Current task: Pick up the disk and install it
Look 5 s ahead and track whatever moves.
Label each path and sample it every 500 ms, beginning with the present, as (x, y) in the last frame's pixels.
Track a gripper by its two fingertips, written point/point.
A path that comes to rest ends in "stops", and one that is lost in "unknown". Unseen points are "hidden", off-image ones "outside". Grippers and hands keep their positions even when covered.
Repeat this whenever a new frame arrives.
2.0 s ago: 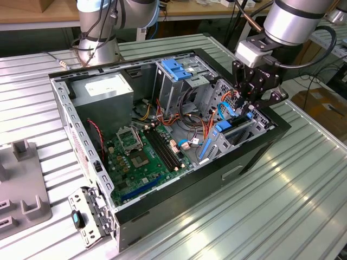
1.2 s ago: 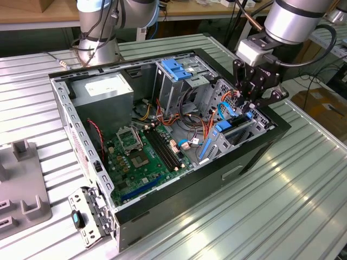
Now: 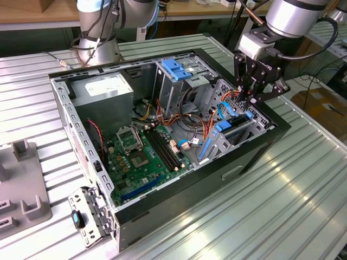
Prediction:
gripper: (243, 98)/(249, 104) (243, 97)/(250, 102) (243, 97)/(250, 102) (242, 97)/(250, 101) (243, 97)/(250, 101) (243, 97)/(250, 101) (247, 95)/(254, 99) (248, 95)/(255, 98) (249, 94)/(257, 97) stops

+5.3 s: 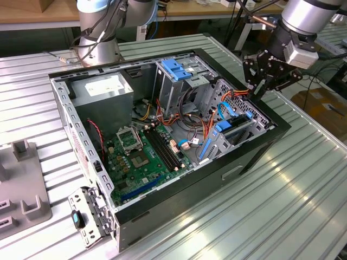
gripper: (250, 94)/(258, 96) (251, 93)/(259, 95) (250, 92)/(258, 94) (249, 90)/(256, 92) (249, 89)/(256, 91) (249, 89)/(256, 90) (246, 86)/(254, 88) (246, 86)/(254, 88) (247, 87)/(255, 88) stops

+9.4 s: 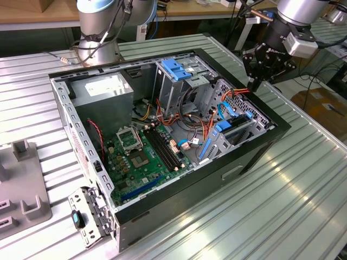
black power cable connector: (253, 94) (249, 95) (245, 96) (241, 97) stops
gripper: (250, 87)/(253, 87) (247, 88)/(249, 88) (243, 89)/(245, 90) (239, 91)/(242, 91) (239, 91)/(242, 91) (240, 91)/(242, 92) stops

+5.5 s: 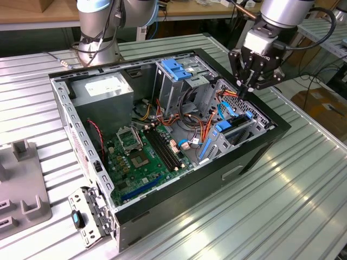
black power cable connector: (241, 99) (240, 99) (239, 100) (240, 102) (241, 104) (242, 106) (242, 107) (242, 109) (242, 110) stops
gripper: (242, 93)/(244, 94) (240, 92)/(243, 94) (240, 93)/(242, 95) (240, 94)/(242, 96) (242, 96)/(244, 98) (245, 100)/(247, 102) (245, 101)/(246, 103) (245, 104)/(247, 106) stops

